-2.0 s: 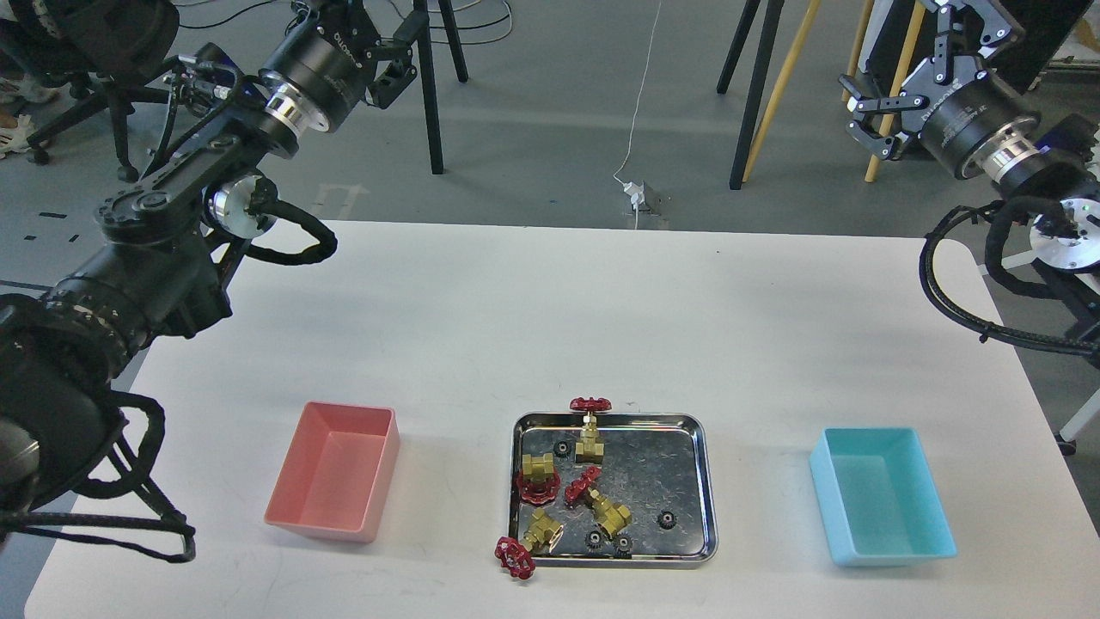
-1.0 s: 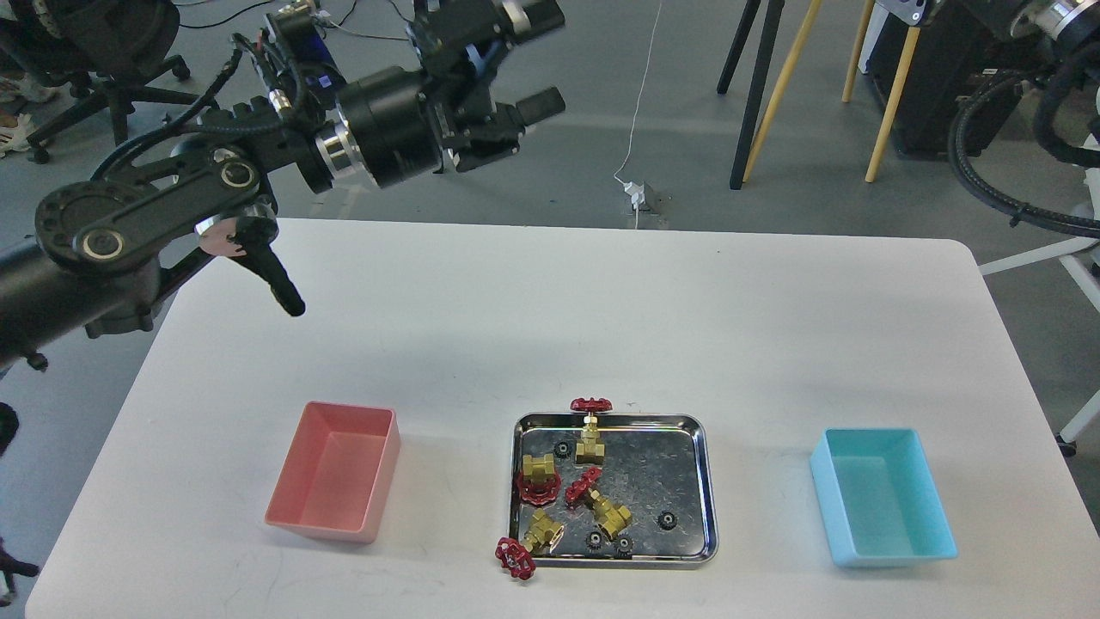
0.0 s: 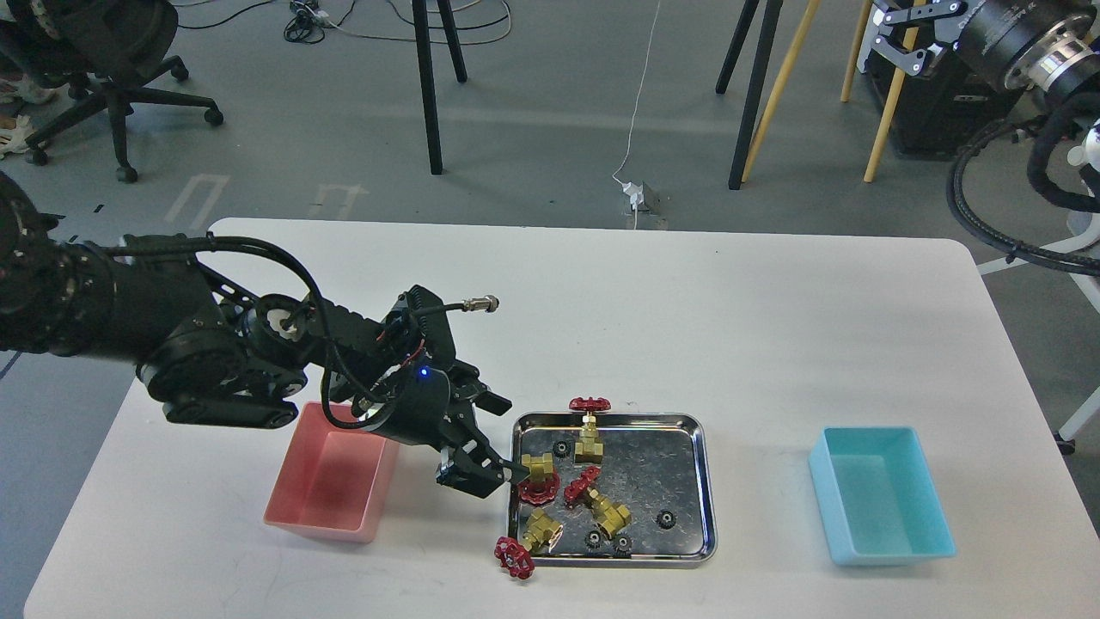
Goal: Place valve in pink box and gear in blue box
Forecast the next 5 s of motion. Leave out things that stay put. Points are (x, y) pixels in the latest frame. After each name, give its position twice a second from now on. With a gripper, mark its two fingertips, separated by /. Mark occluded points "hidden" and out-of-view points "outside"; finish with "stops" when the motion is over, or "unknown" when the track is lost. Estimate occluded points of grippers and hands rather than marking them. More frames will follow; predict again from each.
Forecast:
brass valve with red handwheel: (538, 478) (538, 478) (538, 478) (538, 473) (537, 464) (533, 438) (413, 377) (362, 422) (329, 440) (334, 449) (351, 461)
robot's left gripper: (514, 474)/(496, 413) (522, 482)/(505, 427) (541, 493)/(524, 444) (547, 489)/(534, 450) (540, 473)/(535, 459) (537, 428)/(533, 418) (421, 367)/(415, 359) (354, 413)/(348, 405) (320, 433)/(313, 425) (329, 445)/(321, 436) (341, 449)/(318, 422)
robot's right gripper: outside outside outside/(881, 10) outside/(885, 20) outside/(886, 25) outside/(887, 24) outside/(891, 5) outside outside outside outside

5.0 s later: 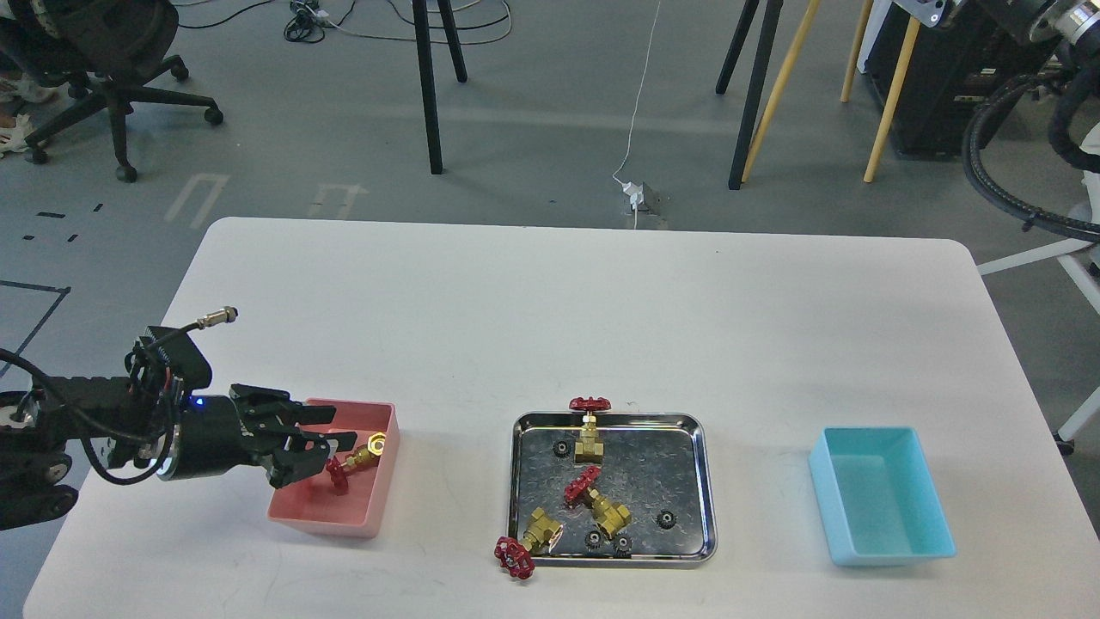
small black gear: (667, 519) (667, 519) (667, 519) (667, 519) (667, 519) (666, 521) (665, 529) (663, 531) (664, 528) (678, 457) (833, 371)
robot's left gripper: (343, 449)/(317, 419) (353, 236)/(317, 231) (509, 31)/(532, 103) (612, 87)/(619, 153) (619, 88)/(626, 155) (618, 90)/(625, 158) stops
robot's right gripper: outside (681, 122)/(723, 168) (616, 332)/(668, 297) (650, 477)/(680, 436) (660, 511)/(683, 471) (644, 525)/(663, 491) (653, 530)/(670, 499) (656, 525)/(667, 505) (658, 523)/(665, 510) (660, 460)/(667, 450) (810, 355)/(820, 347)

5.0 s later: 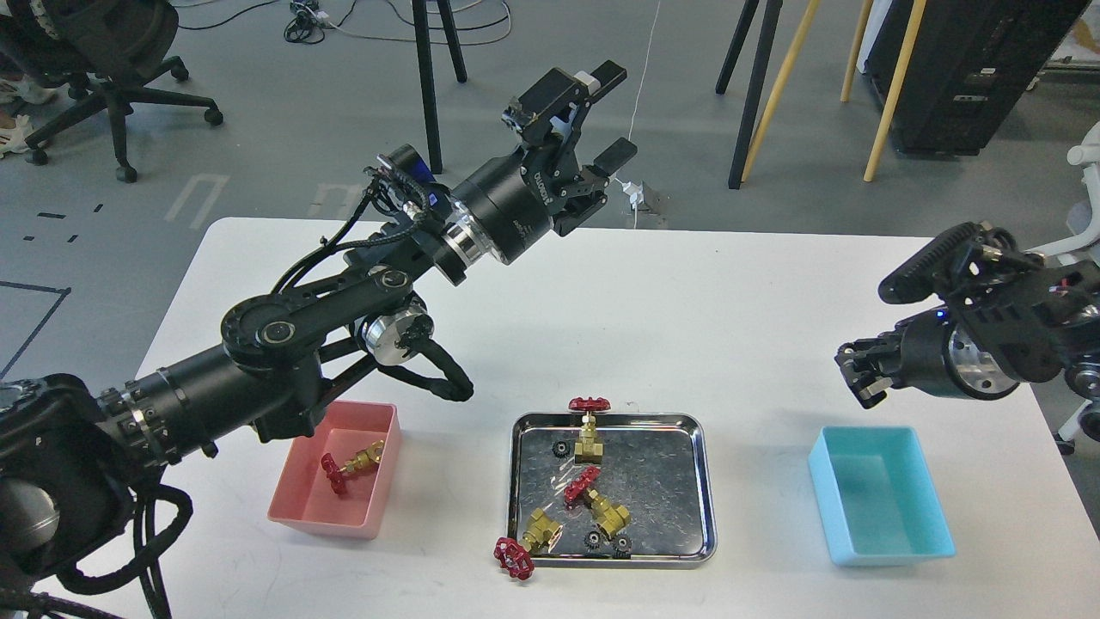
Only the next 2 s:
small black gear: (847, 363) (913, 455) (867, 489) (851, 502) (858, 506)
robot's left gripper: (614, 96)/(623, 165) (614, 96)/(623, 165) (612, 94)/(621, 163) (477, 22)/(504, 102) (337, 7)/(393, 82)
robot's right gripper: (827, 356)/(837, 348) (905, 446)/(918, 438) (856, 449)/(921, 411) (858, 96)/(888, 163) (873, 3)/(810, 84)

